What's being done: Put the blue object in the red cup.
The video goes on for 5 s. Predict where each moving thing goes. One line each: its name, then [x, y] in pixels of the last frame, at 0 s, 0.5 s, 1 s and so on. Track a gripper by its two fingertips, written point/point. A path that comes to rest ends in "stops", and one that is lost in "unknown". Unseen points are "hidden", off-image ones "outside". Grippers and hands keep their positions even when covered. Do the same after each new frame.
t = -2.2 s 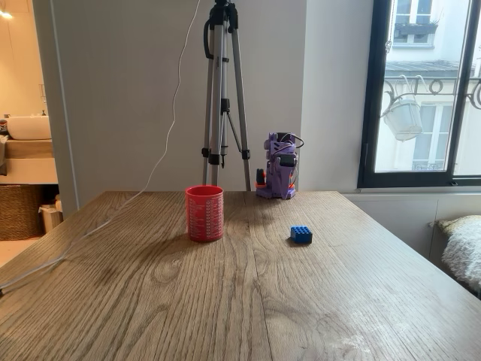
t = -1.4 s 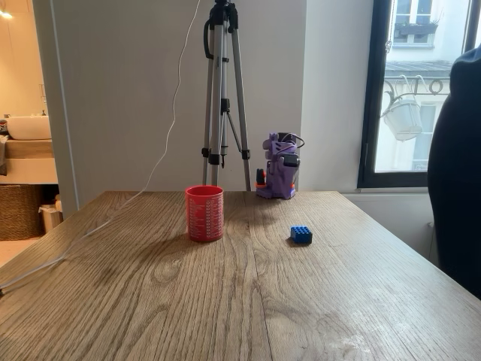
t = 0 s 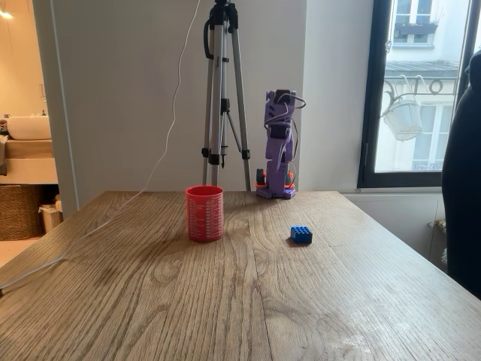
blue toy brick: [301, 235] [301, 235] [301, 235] [301, 235] [301, 235] [301, 235] [301, 235] [301, 234] [299, 233] [307, 215] [317, 193]
purple gripper: [277, 171]/[276, 169] [298, 181]/[296, 179] [303, 198]/[302, 195] [308, 212]/[304, 209] [305, 218]/[297, 214] [310, 226]/[296, 218] [313, 234]/[295, 222] [305, 239]/[290, 226] [300, 240]/[291, 228] [309, 220]/[298, 215] [322, 196]/[306, 199]

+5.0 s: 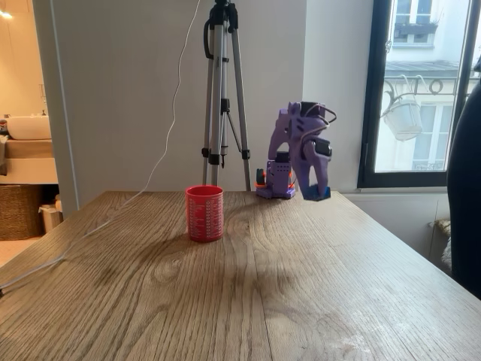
blue toy brick: [317, 193] [269, 179] [220, 166] hidden hidden hidden hidden hidden hidden hidden hidden
purple gripper: [322, 196]/[306, 199] [269, 181]/[264, 185] [216, 165]/[222, 172] [200, 157]/[206, 169] [210, 153]/[208, 174] [208, 160]/[208, 173] [207, 167]/[208, 172] [229, 165]/[230, 166] [267, 156]/[266, 157] [304, 147]/[302, 147] [293, 177]/[291, 175]

